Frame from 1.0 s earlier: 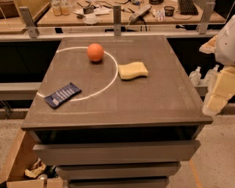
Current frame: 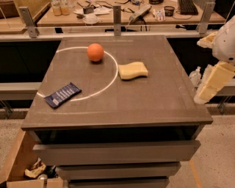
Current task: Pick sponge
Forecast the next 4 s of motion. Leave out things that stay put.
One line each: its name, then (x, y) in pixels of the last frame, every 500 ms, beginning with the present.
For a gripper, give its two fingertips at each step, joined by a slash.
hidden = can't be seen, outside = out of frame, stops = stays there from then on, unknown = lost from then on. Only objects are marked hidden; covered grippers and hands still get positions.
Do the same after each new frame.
yellow sponge: (133, 70) (133, 70) (133, 70) (133, 70) (133, 70) (133, 70) (133, 71) (132, 70) (131, 65)
robot gripper: (198, 43)/(198, 101) (184, 44)/(184, 93) (170, 44)/(170, 85) (156, 44)/(157, 79) (147, 45)/(146, 77) (140, 47)/(139, 78) (135, 54)/(134, 81) (130, 60)/(130, 80) (129, 58)/(130, 73)

